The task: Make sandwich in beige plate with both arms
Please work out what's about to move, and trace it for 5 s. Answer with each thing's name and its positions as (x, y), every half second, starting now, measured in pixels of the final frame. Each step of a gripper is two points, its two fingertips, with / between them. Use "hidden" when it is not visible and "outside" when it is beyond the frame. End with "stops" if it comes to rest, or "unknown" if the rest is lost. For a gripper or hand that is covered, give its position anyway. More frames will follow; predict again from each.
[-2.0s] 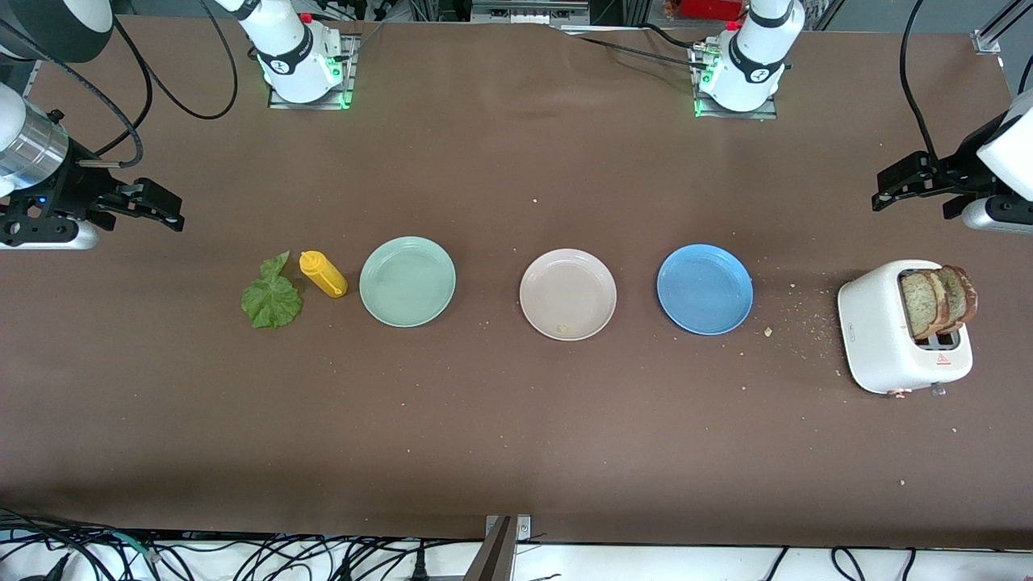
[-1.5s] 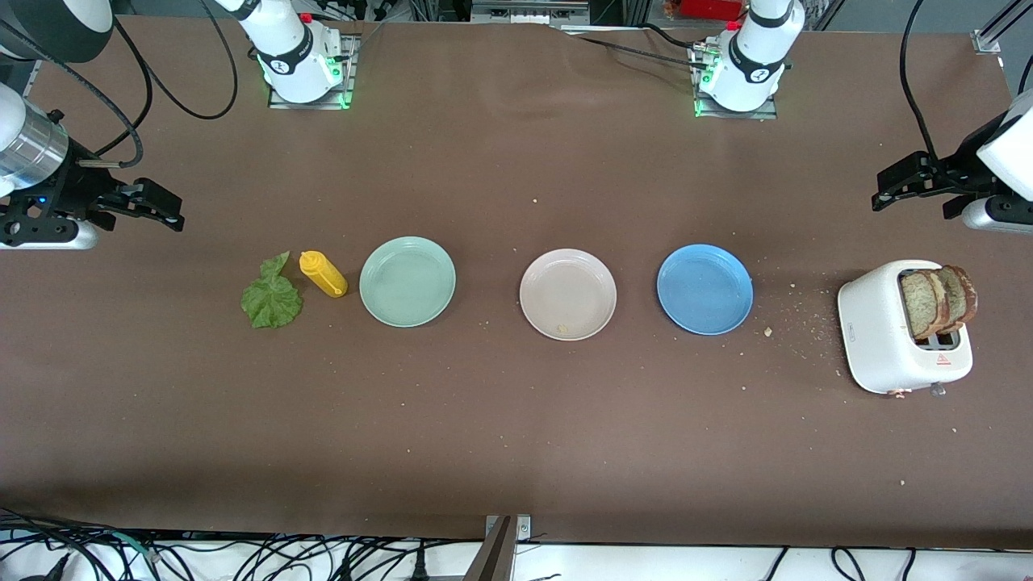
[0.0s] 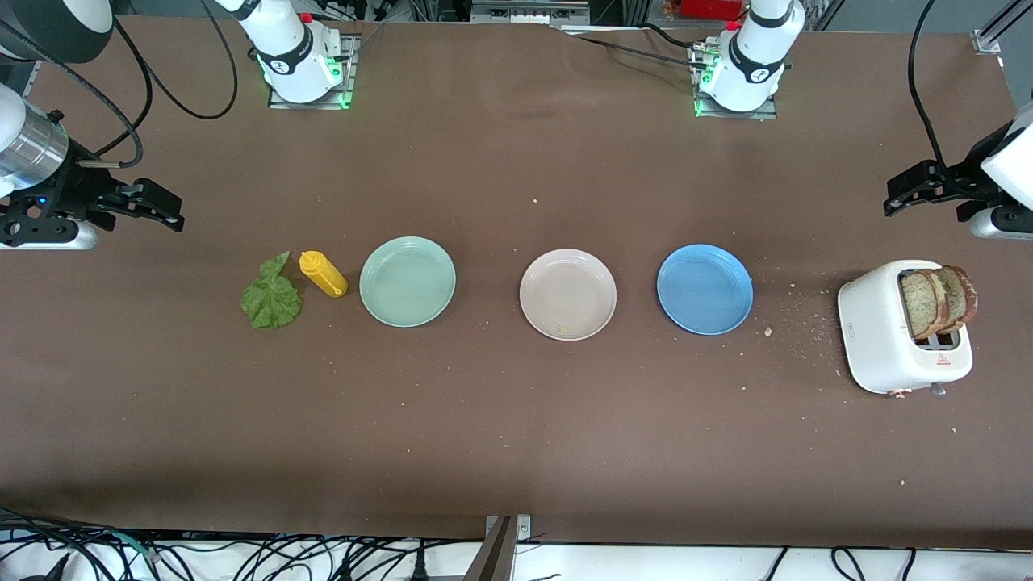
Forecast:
bread slice: (922, 303) (922, 303) (922, 303) (922, 303) (922, 303) (929, 292) (930, 275) (856, 270) (718, 265) (617, 277) (582, 288)
robot's left gripper: (889, 209)/(957, 214) (940, 234)/(1008, 233) (939, 292)/(999, 289) (911, 306)/(968, 305) (911, 298)/(936, 297) (936, 285)/(943, 284) (966, 253)/(972, 253) (878, 254)/(883, 254) (730, 248)/(734, 249) (631, 273)/(633, 273) (596, 286)/(598, 287)

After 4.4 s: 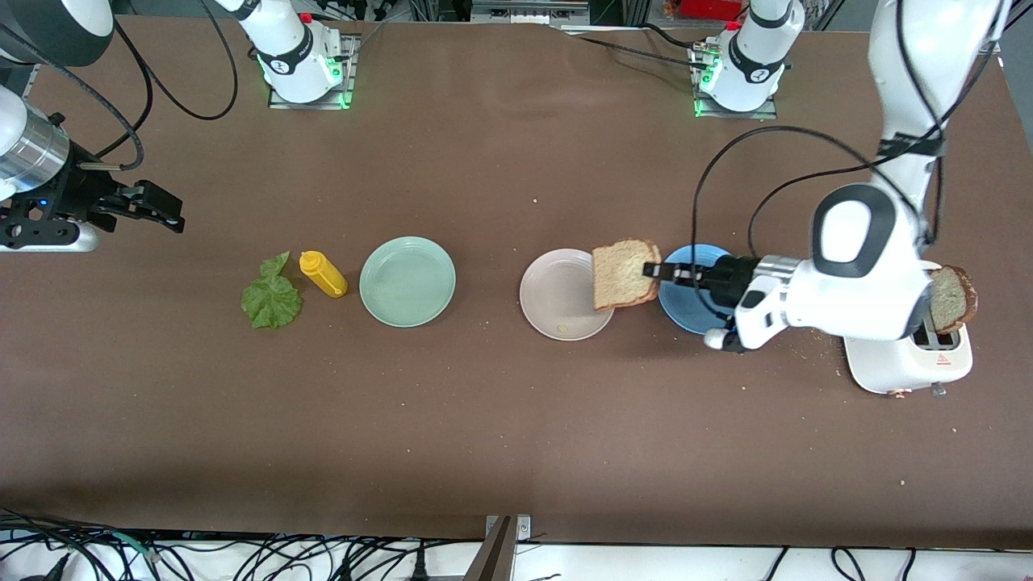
bread slice: (625, 274) (584, 288) (572, 286) (566, 285) (572, 291) stops
robot's left gripper: (642, 269)/(644, 269) (596, 285)/(598, 286) (590, 280)/(592, 281) (581, 279)/(583, 281) (583, 283)/(600, 295) (612, 283)/(639, 306) (680, 284)/(716, 310) (756, 281)/(809, 299) (862, 252)/(929, 262) (905, 251)/(974, 254) (922, 224)/(991, 226)
robot's right gripper: (115, 226)/(178, 227) (116, 227)/(179, 228) (116, 227)/(179, 228) (116, 227)/(179, 228) (116, 227)/(179, 228) (116, 227)/(179, 228) (116, 227)/(179, 228) (107, 239)/(169, 241) (112, 245)/(175, 239) (129, 256)/(182, 223) (168, 255)/(205, 214)

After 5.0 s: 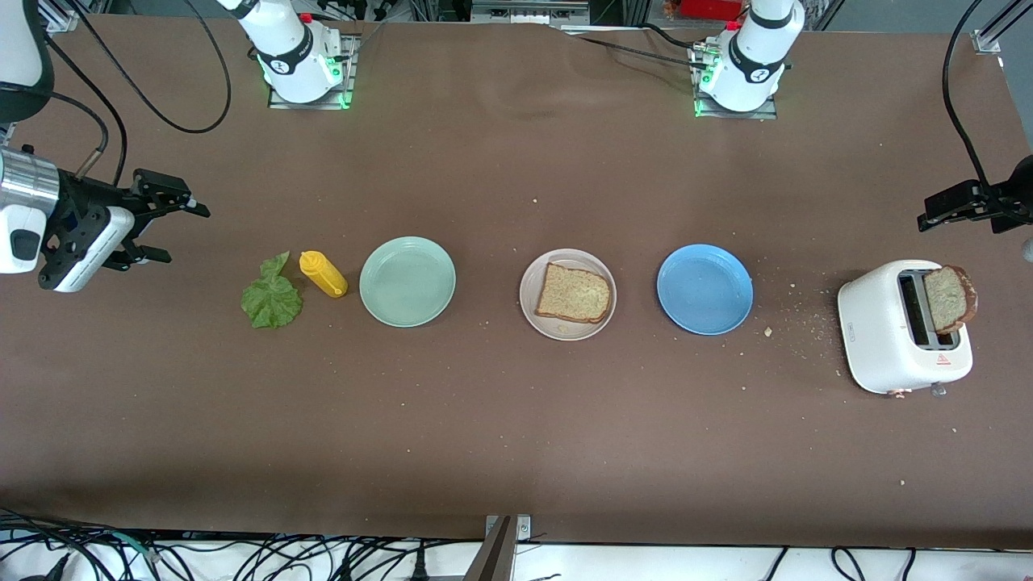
robot's left gripper: (922, 224)/(991, 226) (921, 223)/(990, 225) (918, 223)/(987, 225) (915, 223)/(983, 225) (879, 200)/(947, 204) (882, 192)/(949, 194) stops
robot's right gripper: (169, 255)/(205, 214) (192, 275)/(205, 227) (216, 289)/(219, 239) (248, 296)/(251, 248) (276, 296)/(278, 251) (290, 294)/(290, 252) (308, 296)/(308, 256) (322, 297)/(322, 257) (333, 293)/(333, 259) (342, 280)/(342, 270) (333, 286)/(333, 279)

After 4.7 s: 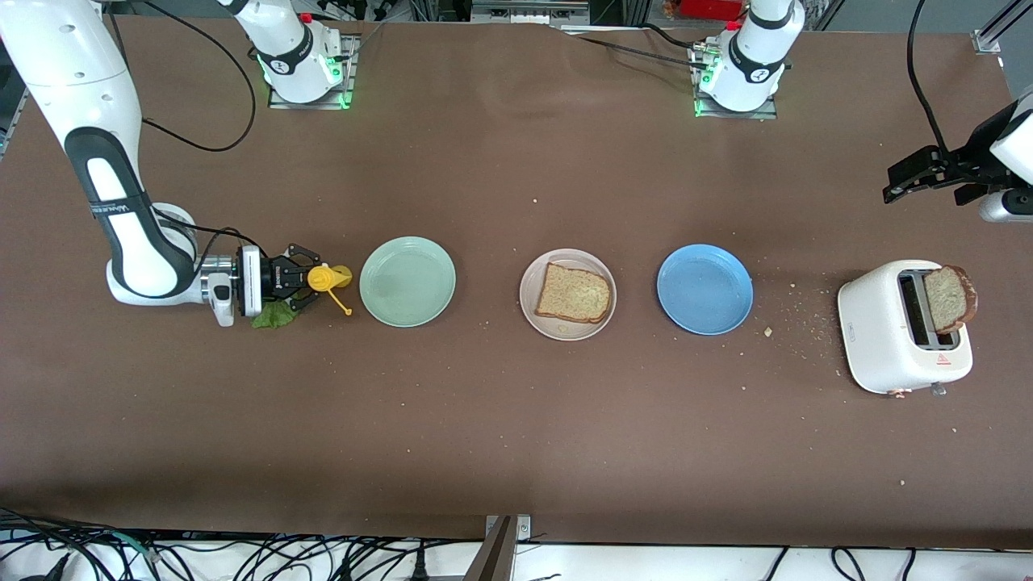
yellow mustard bottle: (328, 278) (328, 287) (389, 284) (428, 270) (463, 252) (480, 251) (501, 251) (518, 258) (512, 270) (508, 276) (504, 283)
robot's right gripper: (341, 279)/(341, 272) (337, 287)/(337, 281) (381, 276)/(382, 273) (412, 267)/(414, 264) (455, 255)/(456, 253) (472, 254)/(472, 252) (493, 260)/(493, 259) (511, 263)/(510, 262) (501, 281)/(500, 280) (503, 297)/(502, 295) (507, 287)/(506, 284)

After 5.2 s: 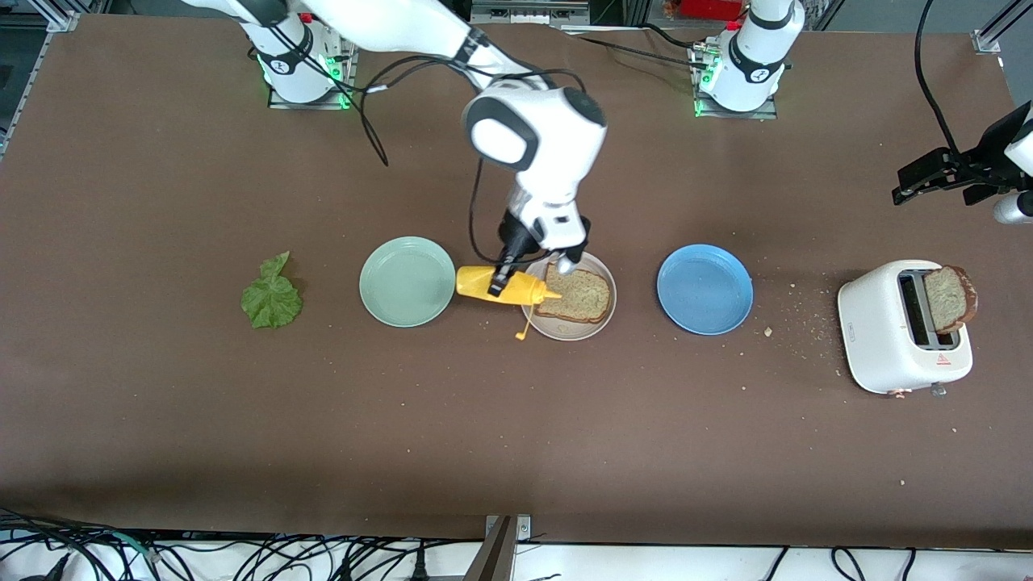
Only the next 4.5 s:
yellow mustard bottle: (502, 286) (453, 311) (374, 315) (341, 293) (331, 290) (325, 288) stops
robot's right gripper: (492, 294)/(494, 291) (439, 307)/(443, 303) (379, 309)/(381, 305) (350, 289)/(351, 284) (335, 287)/(334, 280) (338, 288)/(336, 281) (340, 287)/(338, 280) (342, 288)/(340, 281) (340, 299)/(332, 271) (303, 310)/(294, 267)

